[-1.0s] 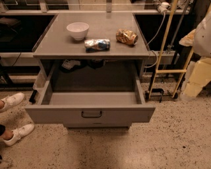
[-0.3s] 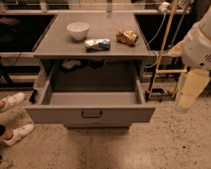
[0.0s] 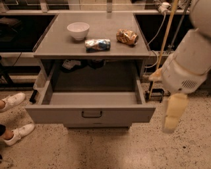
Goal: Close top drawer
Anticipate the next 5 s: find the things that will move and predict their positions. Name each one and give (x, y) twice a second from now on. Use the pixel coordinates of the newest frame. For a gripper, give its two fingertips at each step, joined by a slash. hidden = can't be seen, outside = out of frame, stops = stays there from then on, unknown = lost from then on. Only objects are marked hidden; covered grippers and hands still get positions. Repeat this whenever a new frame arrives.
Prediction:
gray drawer with black handle: (92, 90) (92, 90) (92, 90) (92, 89) (92, 84) (93, 79) (93, 77) (93, 72) (93, 69) stops
robot gripper with yellow fingers: (168, 131)/(150, 78) (154, 152)/(138, 108) (145, 151)/(136, 115) (137, 142)/(134, 112) (127, 130)/(128, 104) (118, 119)/(123, 96) (112, 109)/(118, 88) (110, 105)/(118, 82) (106, 98)/(117, 76) (106, 97)/(118, 76) (107, 96)/(118, 76)

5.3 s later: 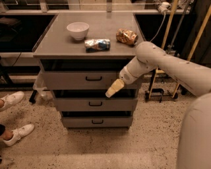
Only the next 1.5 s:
robot gripper with yellow fingers: (107, 96)/(119, 76) (122, 95)/(139, 76) (134, 101)/(156, 84) (140, 108)/(166, 93)

